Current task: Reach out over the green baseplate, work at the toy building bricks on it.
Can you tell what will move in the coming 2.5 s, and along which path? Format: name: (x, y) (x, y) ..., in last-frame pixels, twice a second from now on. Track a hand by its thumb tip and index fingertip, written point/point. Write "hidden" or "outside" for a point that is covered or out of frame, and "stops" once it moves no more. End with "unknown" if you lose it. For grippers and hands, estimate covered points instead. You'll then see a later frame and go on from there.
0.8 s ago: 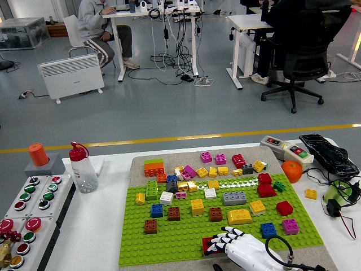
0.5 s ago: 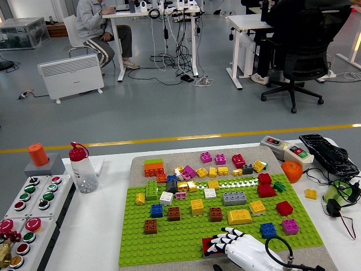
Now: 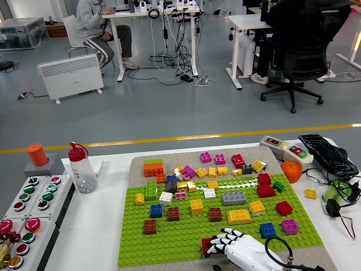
white and black robot hand: (215, 266)/(206, 256) (213, 247)/(202, 234) (238, 208)/(228, 198) (287, 188)/(271, 178) (313, 161)/(306, 164) (339, 177)/(316, 172)

